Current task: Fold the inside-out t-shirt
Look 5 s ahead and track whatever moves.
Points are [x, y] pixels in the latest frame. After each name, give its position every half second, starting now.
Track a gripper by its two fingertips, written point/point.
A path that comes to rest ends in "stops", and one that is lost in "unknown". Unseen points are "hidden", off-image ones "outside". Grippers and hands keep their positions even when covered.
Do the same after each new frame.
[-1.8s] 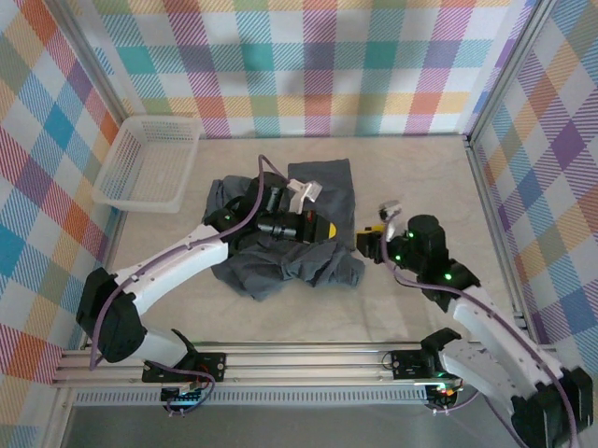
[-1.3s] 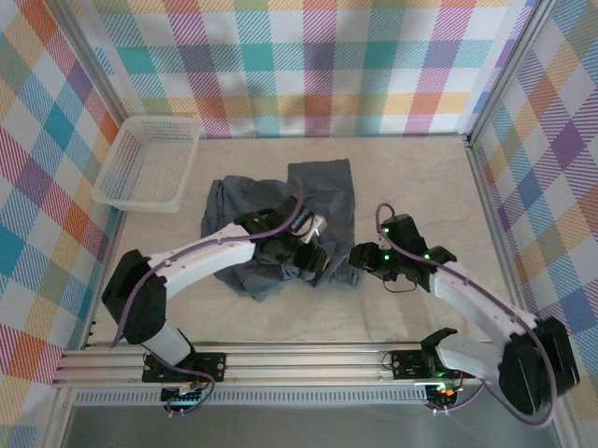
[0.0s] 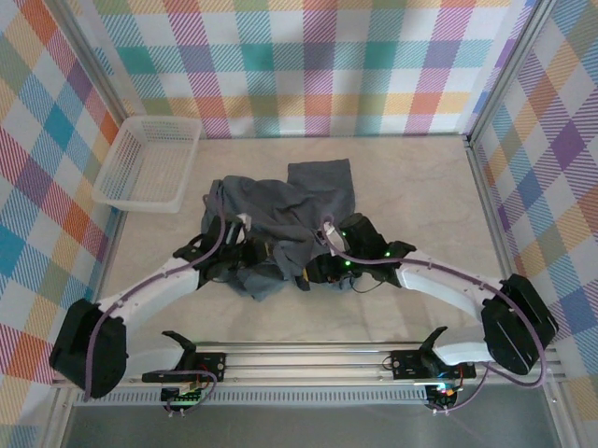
grey-blue t-shirt: [284, 227] [284, 228] [284, 228] [284, 228] [284, 226] [286, 225] [298, 210] [313, 209] [313, 255] [313, 264] [314, 264]
robot's left gripper: [258, 252]/[264, 250] [284, 244]/[296, 244] [271, 236]/[289, 239] [255, 239]/[278, 243] [235, 244]/[260, 241] [230, 265]/[249, 257] [226, 190]/[226, 190] [187, 174]/[187, 174] [237, 236]/[250, 231] [261, 244]/[268, 242] [268, 244]/[269, 244]
robot's right gripper: [305, 273]/[313, 271] [334, 252]/[344, 250] [326, 273]/[329, 256] [323, 259]/[322, 251] [320, 245]/[320, 245] [343, 213]/[344, 213] [371, 164]/[371, 164] [454, 133]/[454, 133] [411, 202]/[411, 202] [404, 209]/[404, 209] [404, 209]/[404, 209]

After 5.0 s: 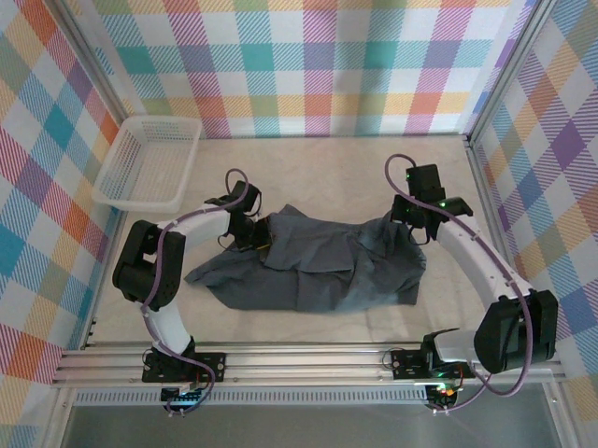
grey-blue t-shirt: [314, 264] [319, 257] [316, 267] [314, 268] [315, 268] [337, 267] [346, 261] [339, 249] [331, 245] [322, 255] [322, 255]
robot's left gripper: [269, 244]/[269, 244] [235, 211]/[236, 211] [225, 245]/[225, 245] [233, 252]/[248, 248] [255, 256]/[267, 256] [229, 248]/[230, 248] [282, 256]/[290, 256] [286, 250]/[286, 250] [216, 200]/[216, 200] [227, 279]/[236, 275] [254, 267]/[268, 267]
robot's right gripper: [404, 209]/[404, 209] [445, 201]/[445, 201] [461, 239]/[461, 239] [452, 243]/[452, 243] [450, 241]/[450, 241] [474, 230]/[474, 230] [465, 244]/[465, 244] [462, 242]/[462, 242] [487, 184]/[487, 184] [452, 243]/[453, 243] [436, 234]/[436, 234]

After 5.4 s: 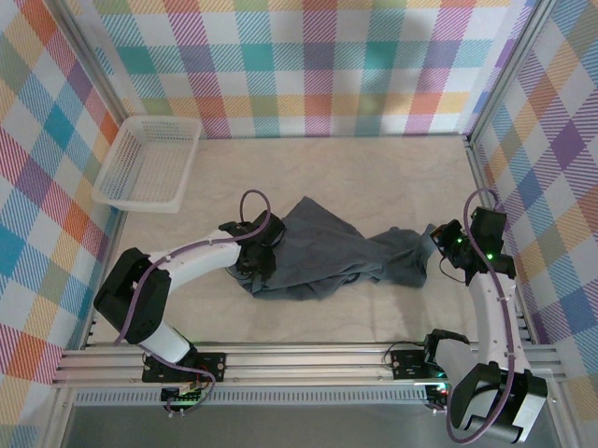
grey-blue t-shirt: [322, 255] [322, 255] [322, 254] [322, 254] [323, 254] [323, 253] [328, 213] [335, 145] [341, 144] [331, 158] [339, 95]
robot's left gripper: [255, 267]/[265, 267] [257, 266]/[266, 263] [253, 265]/[260, 262] [258, 266]/[264, 261] [259, 269]/[262, 267] [261, 254]/[261, 254] [190, 170]/[191, 170] [148, 91]/[148, 90] [81, 94]/[81, 94] [149, 41]/[150, 41] [157, 34]/[157, 34]
robot's right gripper: [436, 233]/[436, 233] [435, 233]/[435, 233] [435, 232]/[435, 232] [435, 232]/[435, 232] [436, 232]/[436, 232] [436, 231]/[436, 232] [484, 154]/[484, 154] [524, 35]/[524, 35] outside outside outside

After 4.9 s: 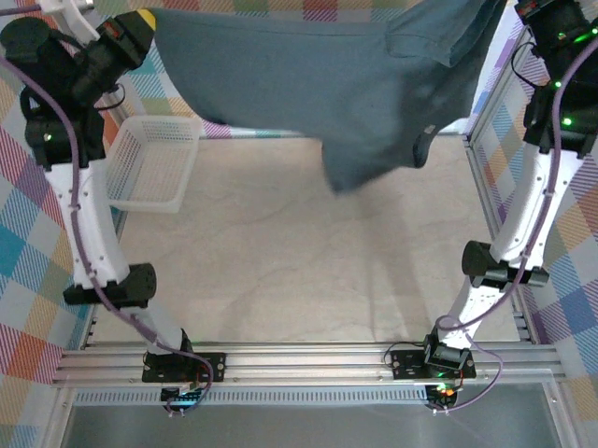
grey-blue t-shirt: [341, 77] [330, 166] [323, 189] [328, 230] [328, 229] [327, 228] [324, 224] stops
robot's left gripper: [148, 15]/[149, 15] [244, 195]/[244, 195] [220, 232]/[220, 232] [198, 243]/[213, 234] [252, 199]/[252, 199] [245, 184]/[245, 184] [238, 191]/[247, 184] [217, 239]/[237, 227] [203, 282]/[218, 269] [207, 292]/[217, 284] [208, 286]/[216, 279]
robot's right gripper: outside [410, 186]/[410, 186] [440, 230]/[440, 230] [453, 233]/[461, 244] [401, 209]/[402, 209] [393, 234]/[393, 234] [398, 218]/[401, 221] [415, 270]/[421, 276] [416, 269]/[416, 269] stops

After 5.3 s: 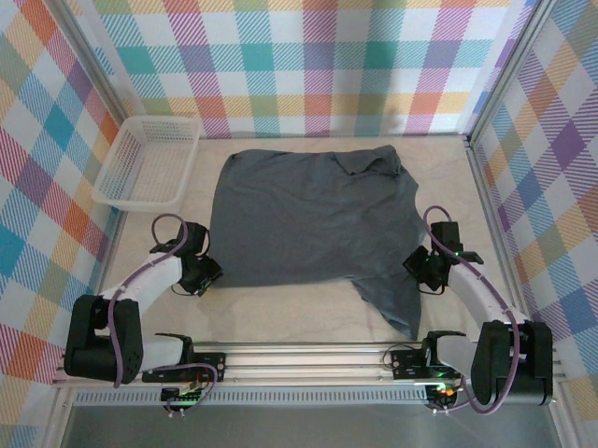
grey-blue t-shirt: [322, 222] [322, 224] [323, 222] [323, 212] [320, 205] [320, 204] [319, 204] [317, 202] [315, 201] [315, 203] [313, 226]
robot's left gripper: [208, 286]/[216, 279] [208, 284]/[209, 283] [205, 280]/[206, 280] [206, 247]/[206, 247] [208, 230]/[209, 230] [204, 235]/[216, 225] [225, 245]/[244, 236] [225, 246]/[244, 237] [237, 233]/[261, 219] [246, 216]/[246, 216] [234, 248]/[234, 247]
robot's right gripper: [411, 269]/[411, 269] [417, 273]/[418, 273] [418, 274]/[418, 274] [419, 239]/[419, 239] [415, 221]/[415, 221] [410, 221]/[422, 229] [411, 267]/[421, 274] [393, 246]/[393, 246] [392, 170]/[399, 180] [410, 224]/[410, 225] [425, 256]/[425, 257]

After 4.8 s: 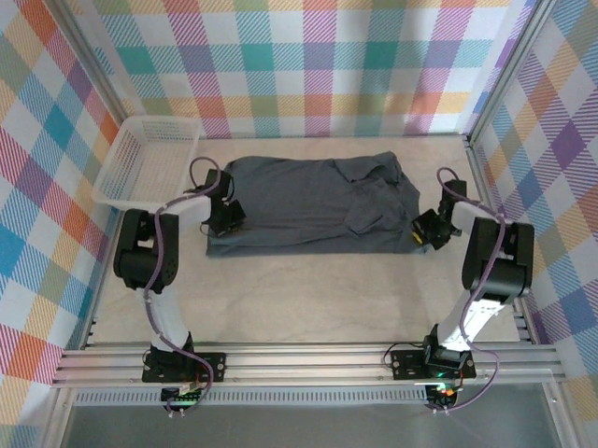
grey-blue t-shirt: [314, 206] [311, 256] stops
robot's left gripper: [237, 226]/[237, 226] [222, 277]/[233, 270] [227, 227]/[246, 219] [225, 234]/[243, 226] [228, 233]/[247, 225] [225, 231]/[245, 225] [219, 224]/[239, 218] [210, 204]/[230, 198] [214, 209]/[227, 205] [212, 211]/[213, 211] [213, 213]/[214, 213]
robot's right gripper: [418, 237]/[418, 237] [420, 256]/[423, 260] [379, 209]/[393, 217] [382, 198]/[382, 198] [376, 127]/[389, 133] [380, 190]/[392, 186] [379, 189]/[379, 188] [386, 190]/[386, 190] stops

